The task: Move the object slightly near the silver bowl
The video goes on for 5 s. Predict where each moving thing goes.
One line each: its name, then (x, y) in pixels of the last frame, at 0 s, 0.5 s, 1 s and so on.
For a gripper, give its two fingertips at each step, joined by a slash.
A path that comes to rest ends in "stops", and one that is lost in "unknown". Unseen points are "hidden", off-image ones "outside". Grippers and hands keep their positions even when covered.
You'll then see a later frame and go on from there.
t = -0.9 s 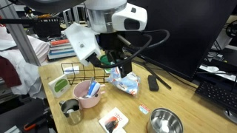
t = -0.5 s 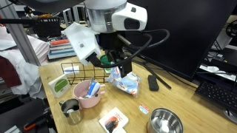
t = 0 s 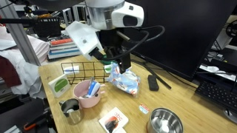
light blue printed plastic bag: (125, 81) (125, 81) (125, 81) (125, 81) (125, 81) (125, 82) (126, 83) (127, 84) (128, 81) (130, 79) (137, 76)
gripper: (123, 72)/(110, 60) (124, 71)/(111, 62) (126, 77)/(112, 70) (124, 80)/(110, 73) (124, 80)/(111, 74) (126, 85)/(113, 79) (126, 84)/(118, 81) (123, 84)/(122, 83) (127, 80)/(126, 80) (130, 72)/(130, 72) (137, 68)/(136, 68)

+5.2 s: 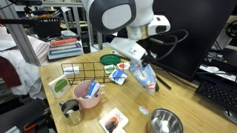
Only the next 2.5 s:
light blue printed plastic bag: (143, 76) (163, 85) (169, 103) (165, 104) (163, 104) (163, 103)
gripper: (145, 66)/(145, 66) (165, 73)/(164, 73) (166, 92)/(166, 92) (159, 94)/(156, 92) (156, 91)/(145, 83) (155, 91)/(143, 82)

